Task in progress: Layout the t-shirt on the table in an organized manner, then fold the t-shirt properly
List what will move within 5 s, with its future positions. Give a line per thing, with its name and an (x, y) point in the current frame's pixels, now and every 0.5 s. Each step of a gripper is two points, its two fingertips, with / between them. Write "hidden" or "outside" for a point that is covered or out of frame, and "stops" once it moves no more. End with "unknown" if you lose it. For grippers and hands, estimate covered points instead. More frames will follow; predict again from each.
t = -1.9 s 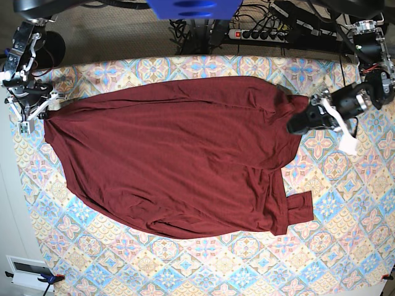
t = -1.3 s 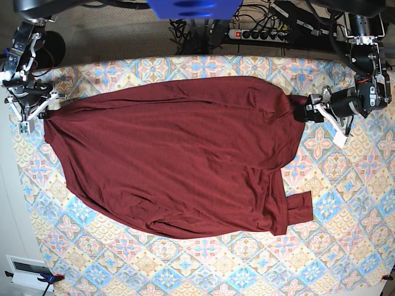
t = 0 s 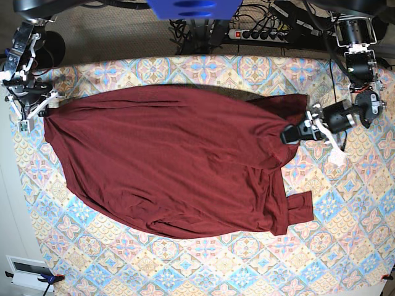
robot's left gripper: (283, 141)/(282, 141) (306, 152)/(306, 152) (286, 120)/(285, 120) (298, 109)/(291, 109) (304, 102)/(293, 103) (299, 99)/(289, 100) (279, 98)/(278, 98) (296, 103)/(295, 103) (313, 104)/(312, 104) (318, 115)/(317, 115) (300, 142)/(300, 142)
robot's right gripper: (47, 110)/(46, 110) (45, 121)/(45, 121) (46, 118)/(45, 118) (46, 118)/(45, 118) (46, 118)/(45, 118) (46, 118)/(45, 118) (46, 118)/(45, 118) (46, 117)/(46, 117) (51, 109)/(50, 109) (52, 102)/(51, 102) (49, 116)/(49, 116)

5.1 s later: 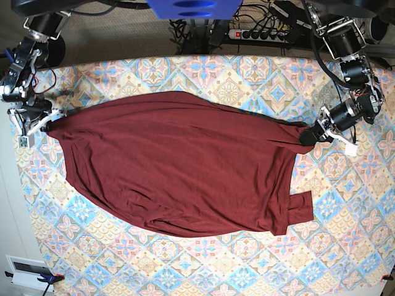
dark red long-sleeved shirt: (180, 162) (183, 173) (184, 175) stops
robot's left gripper: (303, 144)/(303, 145) (311, 164)/(311, 165) (303, 167)/(302, 168) (301, 153)/(297, 154) (314, 138)/(306, 143) (294, 133)/(286, 139) (275, 148)/(269, 153) (292, 155)/(291, 155) stops
robot's right gripper: (49, 124)/(49, 124) (49, 136)/(49, 136) (56, 150)/(56, 150) (63, 149)/(62, 148) (71, 139)/(64, 140) (71, 137)/(63, 138) (69, 137)/(61, 138) (56, 122)/(48, 121) (73, 120)/(62, 116) (76, 128)/(66, 123) (78, 137)/(69, 131)

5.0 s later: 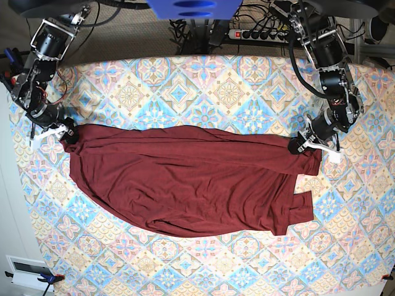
dark red long-sleeved shirt: (186, 176) (193, 169) (202, 159) (206, 138) (207, 130) (206, 126) (201, 125) stops
robot's left gripper: (292, 153)/(291, 153) (299, 147)/(298, 147) (319, 129)/(319, 129) (328, 95)/(327, 95) (326, 82)/(325, 82) (333, 78)/(326, 80) (355, 113)/(349, 116) (340, 144)/(334, 148) (320, 175)/(311, 180) (317, 162)/(305, 171) (291, 167)/(287, 169)
robot's right gripper: (78, 138)/(69, 132) (79, 135)/(78, 134) (77, 116)/(76, 116) (78, 89)/(77, 89) (75, 77)/(74, 77) (73, 76)/(70, 76) (61, 87)/(57, 86) (59, 90)/(50, 89) (59, 92)/(50, 91) (58, 96)/(50, 95) (56, 111)/(47, 110)

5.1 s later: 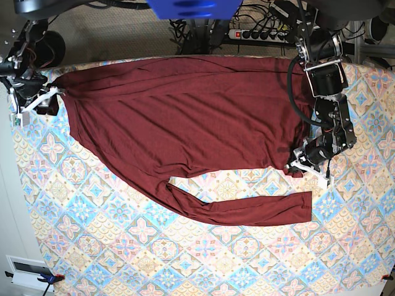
dark red long-sleeved shirt: (201, 125) (201, 125) (202, 126) (203, 126) (204, 127) (204, 128) (205, 127) (206, 122) (206, 120) (205, 118) (204, 116)
robot's left gripper: (290, 167)/(289, 168) (314, 169)/(314, 170) (317, 169)/(316, 169) (317, 169)/(316, 170) (316, 169)/(316, 170) (320, 179)/(320, 180) (327, 160)/(326, 160) (330, 135)/(329, 136) (320, 118)/(319, 118) (326, 110)/(326, 110) (340, 118)/(340, 118)
robot's right gripper: (57, 109)/(48, 108) (85, 148)/(76, 150) (105, 161)/(96, 164) (108, 160)/(99, 163) (107, 159)/(103, 160) (101, 170)/(100, 170) (93, 150)/(93, 151) (80, 137)/(80, 137) (82, 125)/(82, 125) (75, 119)/(75, 120) (76, 120)/(75, 121)

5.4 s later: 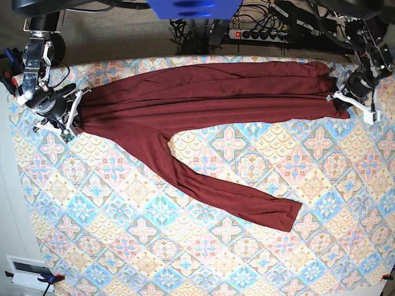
robot's left gripper: (337, 110)/(336, 110) (338, 101)/(329, 104) (356, 114)/(349, 119) (358, 125)/(351, 130) (351, 123)/(344, 128) (348, 122)/(341, 127) (345, 122)/(338, 127) (345, 122)/(338, 127) (346, 122)/(339, 128) (348, 134)/(342, 140) (303, 169)/(295, 174)
robot's right gripper: (76, 120)/(76, 121) (85, 117)/(82, 119) (79, 131)/(70, 137) (101, 128)/(93, 135) (151, 157)/(141, 167) (155, 158)/(143, 168) (151, 165)/(144, 169) (158, 158)/(157, 158) (168, 115)/(168, 115) (165, 87)/(162, 92) (155, 93)/(150, 100)

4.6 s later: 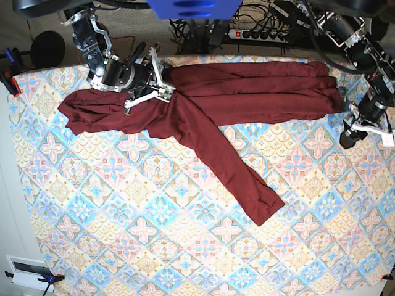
dark red long-sleeved shirt: (204, 112) (204, 112) (204, 112) (204, 112) (205, 112) (205, 110) (205, 106) (205, 102) (203, 98) stops
robot's left gripper: (350, 142)/(343, 148) (297, 174)/(289, 180) (259, 180)/(251, 185) (260, 178)/(252, 185) (247, 177)/(242, 183) (271, 168)/(271, 168) (300, 163)/(299, 164) (311, 130)/(310, 130) (309, 103)/(308, 103) (315, 81)/(304, 84) (335, 102)/(327, 109)
robot's right gripper: (164, 80)/(160, 87) (154, 93)/(149, 101) (153, 96)/(148, 103) (153, 100)/(148, 107) (153, 99)/(148, 107) (153, 100)/(148, 107) (153, 105)/(148, 113) stops

